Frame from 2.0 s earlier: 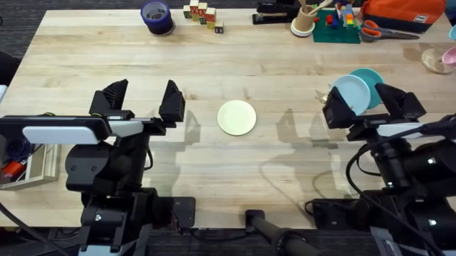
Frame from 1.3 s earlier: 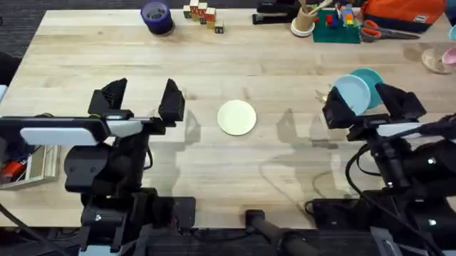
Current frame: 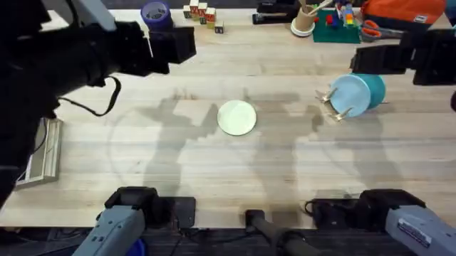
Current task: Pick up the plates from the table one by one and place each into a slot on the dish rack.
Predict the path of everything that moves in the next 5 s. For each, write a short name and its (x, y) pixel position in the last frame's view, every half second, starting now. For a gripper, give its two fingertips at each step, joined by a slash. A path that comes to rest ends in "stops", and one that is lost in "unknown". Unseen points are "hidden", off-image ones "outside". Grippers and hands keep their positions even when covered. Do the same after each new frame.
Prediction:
robot's left gripper: (143, 30)/(186, 33) (169, 42)/(206, 38) (182, 77)/(210, 56) (188, 81)/(214, 58) (199, 72)/(202, 69) (209, 80)/(209, 80) (219, 92)/(219, 92) (220, 96)/(220, 96) (220, 97)/(220, 97) (223, 100)/(223, 100) (224, 104)/(224, 104)
robot's right gripper: (357, 64)/(402, 64) (349, 63)/(391, 64) stops

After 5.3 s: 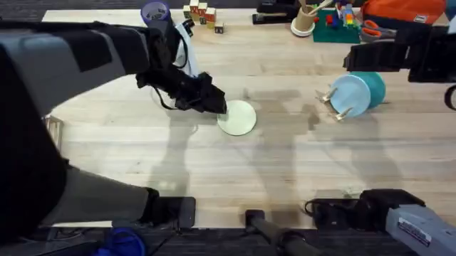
robot's left gripper: (224, 109)/(224, 109) (224, 111)/(224, 111) (227, 116)/(227, 116) stops
robot's right gripper: (349, 63)/(391, 64) (349, 63)/(391, 64) (349, 63)/(391, 64) (349, 63)/(391, 64) (349, 63)/(391, 64) (339, 45)/(373, 54) (289, 72)/(321, 73) (257, 84)/(291, 80) (253, 107)/(283, 107) (247, 111)/(275, 113) (242, 109)/(267, 113)

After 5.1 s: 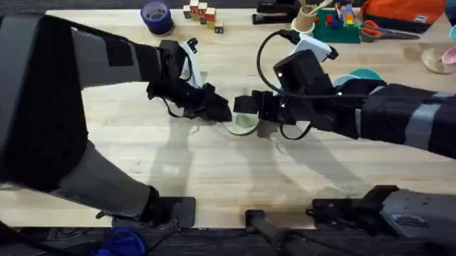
robot's left gripper: (229, 117)/(229, 117) (229, 117)/(229, 117) (229, 117)/(229, 117) (229, 117)/(229, 117) (229, 117)/(229, 117) (229, 117)/(229, 117) (228, 117)/(228, 117) (227, 118)/(227, 118) (218, 110)/(218, 110) (189, 96)/(189, 96) (163, 96)/(198, 93)
robot's right gripper: (241, 109)/(266, 114) (238, 108)/(265, 115) (237, 106)/(261, 115) (235, 106)/(257, 115) (241, 115)/(253, 120) (247, 116)/(250, 118) (248, 116)/(248, 116) stops

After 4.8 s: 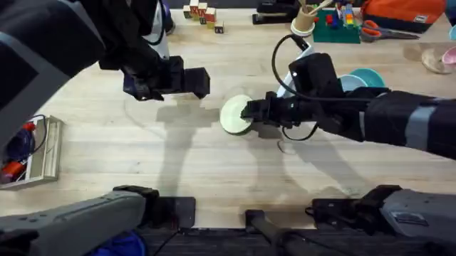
pale yellow plate: (237, 114) (250, 99) (262, 84) (315, 64) (364, 49) (405, 39) (434, 34) (428, 46) (422, 57) (416, 64) (408, 66)
robot's left gripper: (164, 97)/(198, 93) (163, 95)/(198, 91) (164, 93)/(198, 90) (164, 93)/(198, 89) (164, 93)/(198, 89) (162, 101)/(197, 97) (152, 133)/(190, 130) stops
robot's right gripper: (246, 116)/(246, 116) (248, 113)/(249, 113) (271, 85)/(271, 85) (324, 70)/(324, 70) (373, 55)/(374, 55) (424, 39)/(424, 39) (451, 36)/(451, 36) (436, 55)/(437, 55) (435, 65)/(435, 65) (427, 68)/(427, 68) (418, 68)/(418, 68)

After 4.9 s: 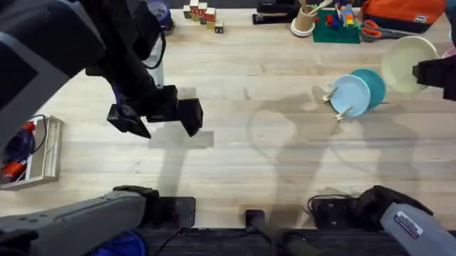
pale yellow plate: (410, 65) (404, 70) (403, 71) (397, 77) (390, 81) (386, 84) (383, 86) (378, 88) (371, 90) (366, 92) (360, 92)
robot's right gripper: (420, 67)/(420, 67) (414, 72)/(414, 72) (414, 71)/(414, 71) (406, 79)/(406, 79) (401, 82)/(401, 82) (396, 84)/(396, 84) (392, 87)/(392, 87) (389, 86)/(389, 86) (379, 91)/(379, 91) (376, 90)/(377, 90) (373, 91)/(379, 89)

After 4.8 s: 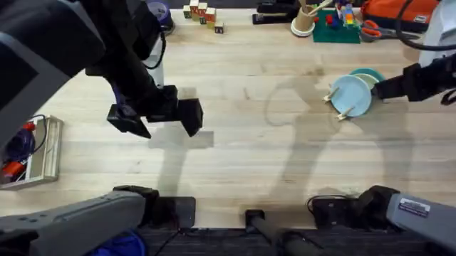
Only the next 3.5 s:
robot's right gripper: (374, 91)/(379, 89) (373, 91)/(379, 89) (382, 81)/(392, 77) (393, 73)/(445, 50) (394, 61)/(449, 39) (369, 50)/(411, 31) (329, 59)/(360, 52) (306, 57)/(343, 52)

